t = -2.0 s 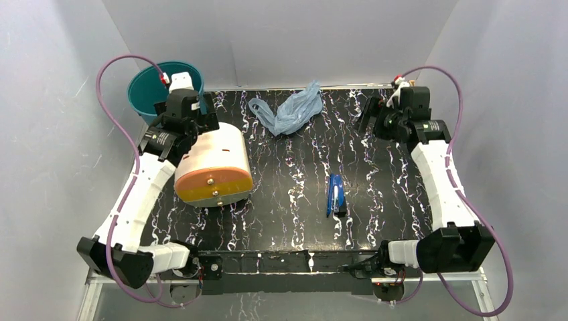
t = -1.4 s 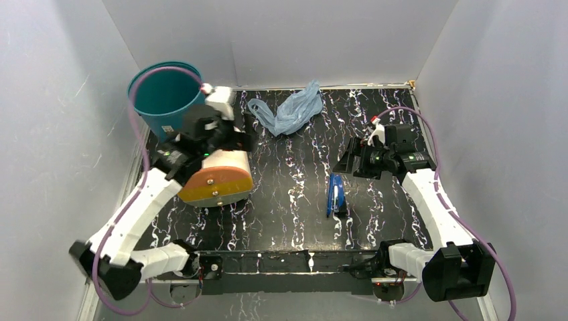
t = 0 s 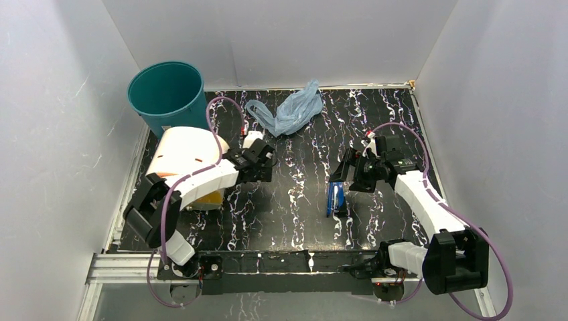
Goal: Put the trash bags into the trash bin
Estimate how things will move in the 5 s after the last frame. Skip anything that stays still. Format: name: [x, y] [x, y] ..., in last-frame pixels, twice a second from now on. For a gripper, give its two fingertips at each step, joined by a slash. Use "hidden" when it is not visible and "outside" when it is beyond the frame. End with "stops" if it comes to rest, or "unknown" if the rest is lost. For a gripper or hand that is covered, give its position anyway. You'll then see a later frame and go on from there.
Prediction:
white and orange drawer box: [186, 168] [181, 168] [169, 168] [155, 169] [144, 170] stops
blue stapler: [336, 195] [336, 195] [336, 195] [336, 195] [336, 195] [336, 195] [370, 189] [390, 184] [401, 184] stops
robot's left gripper: [235, 173]/[262, 174] [241, 170]/[266, 174] [219, 173]/[245, 173] [203, 176]/[229, 172] [194, 179]/[220, 173] [214, 169]/[239, 167] [212, 172]/[238, 171] [208, 170]/[234, 170] [203, 169]/[230, 168] stops
robot's right gripper: [331, 179]/[349, 187] [325, 182]/[343, 190] [306, 199]/[324, 201] [293, 208]/[312, 207] [290, 207]/[310, 205] [297, 204]/[319, 203] [335, 186]/[358, 191] [338, 176]/[360, 183] [366, 172]/[387, 183] [311, 140]/[331, 146] [287, 118]/[296, 123]

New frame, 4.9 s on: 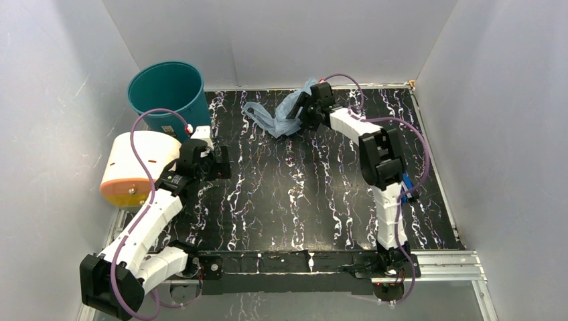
light blue plastic bag: [286, 113] [278, 132] [284, 164] [289, 193] [290, 200] [291, 202] [292, 200] stops
robot's left gripper: [201, 168]/[228, 166] [202, 168]/[229, 167] [199, 166]/[227, 164] [206, 169]/[232, 168] [199, 169]/[227, 166] [236, 185]/[258, 185] [243, 204]/[264, 205] [242, 202]/[262, 202] [238, 206]/[259, 207] [243, 204]/[259, 205] [253, 204]/[256, 204]
robot's right gripper: [288, 118]/[301, 125] [292, 143]/[292, 143] [313, 183]/[326, 184] [278, 162]/[291, 161] [272, 222]/[275, 219] [306, 186]/[323, 182] [317, 189]/[334, 194] [307, 193]/[323, 198] [304, 193]/[319, 198] [301, 187]/[314, 192] [304, 185]/[312, 188]

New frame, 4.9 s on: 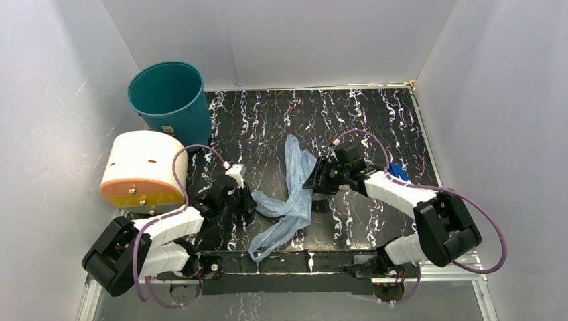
light blue plastic bag: [289, 199] [288, 189] [294, 183] [301, 184] [301, 185] [302, 186] [301, 187] [301, 202] stops
robot's left gripper: [252, 203]/[256, 203] [257, 213]/[258, 213] [246, 205]/[263, 206] [257, 192]/[274, 199] [266, 192]/[280, 204] [273, 208]/[276, 210] [276, 233]/[279, 232] [270, 228]/[279, 226] [255, 204]/[273, 204] [270, 172]/[291, 172] [279, 163]/[298, 161]
robot's right gripper: [304, 186]/[313, 189] [307, 172]/[307, 172] [311, 165]/[311, 165] [313, 164]/[313, 164] [314, 168]/[314, 168] [313, 164]/[313, 164] [316, 162]/[316, 162] [318, 181]/[318, 181] [306, 177]/[313, 177] [324, 153]/[335, 157] [317, 161]/[323, 165]

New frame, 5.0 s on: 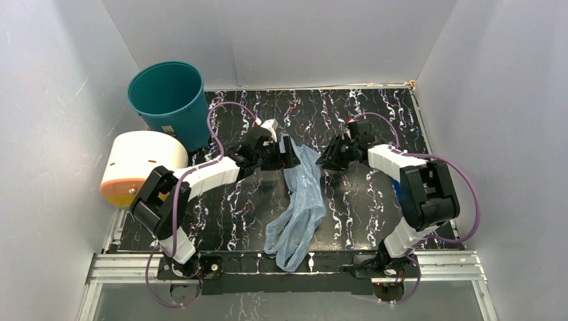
light blue plastic bag: [297, 203] [297, 201] [299, 201] [303, 205] [308, 209] [307, 210] [306, 210] [298, 205] [291, 212] stops
robot's left gripper: [280, 163]/[299, 161] [293, 159]/[295, 159] [281, 166]/[283, 166] [265, 176]/[273, 175] [268, 159]/[283, 157] [278, 164]/[289, 161] [286, 168]/[287, 168] [262, 161]/[263, 161] [252, 173]/[256, 172] [246, 180]/[263, 177] [250, 199]/[264, 195]
robot's right gripper: [317, 162]/[323, 165] [314, 161]/[315, 161] [327, 147]/[327, 147] [332, 167]/[332, 167] [325, 154]/[337, 159] [320, 160]/[329, 164] [321, 166]/[323, 167] [333, 165]/[333, 165] [334, 169]/[334, 169] [312, 164]/[329, 166] [305, 151]/[320, 148]

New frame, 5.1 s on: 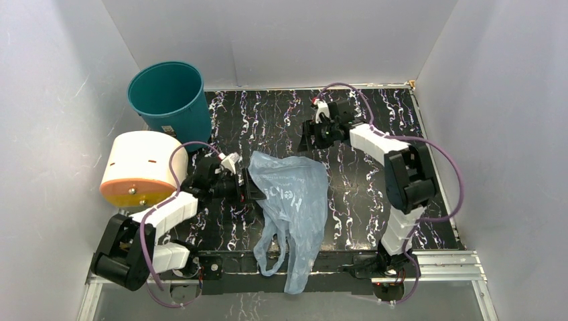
light blue plastic bag: [291, 209] [289, 210] [295, 199] [295, 195] [294, 196] [291, 184] [292, 182] [289, 181] [287, 179] [292, 176] [303, 172]
robot's left gripper: [253, 201]/[265, 197] [260, 201]/[265, 198] [258, 196]/[259, 196] [255, 191]/[268, 185] [267, 184]/[268, 183] [248, 171]/[252, 171] [240, 187]/[257, 185] [252, 196]/[266, 194] [259, 206]/[267, 206] [263, 198]/[265, 198] [242, 203]/[255, 201]
robot's right gripper: [298, 150]/[312, 147] [298, 161]/[301, 161] [311, 146]/[311, 146] [314, 144]/[314, 144] [313, 151]/[313, 151] [319, 129]/[319, 129] [330, 140]/[342, 143] [312, 182]/[317, 186] [313, 174]/[313, 174] [323, 169]/[323, 169] [339, 164]/[339, 164]

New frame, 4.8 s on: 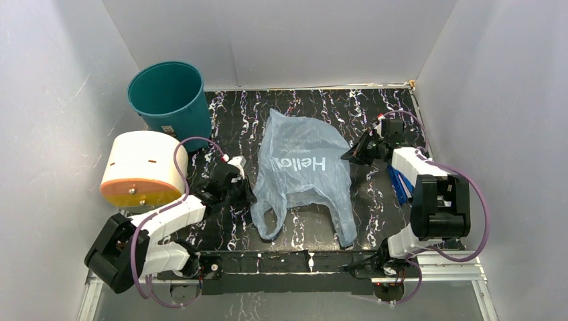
robot's left gripper: [253, 199]/[256, 199] [242, 194]/[260, 192] [267, 183]/[280, 180] [273, 175]/[274, 175] [256, 171]/[257, 171] [245, 174]/[262, 174] [225, 178]/[246, 174] [227, 181]/[247, 176] [238, 183]/[257, 181] [258, 191]/[272, 191] [265, 205]/[275, 206]
robot's right gripper: [342, 157]/[342, 157] [339, 166]/[339, 166] [337, 166]/[337, 166] [342, 167]/[342, 167] [349, 156]/[351, 157] [325, 148]/[333, 147] [309, 164]/[329, 151] [290, 199]/[297, 186] [291, 185]/[291, 185] [292, 175]/[292, 175] [292, 168]/[292, 168]

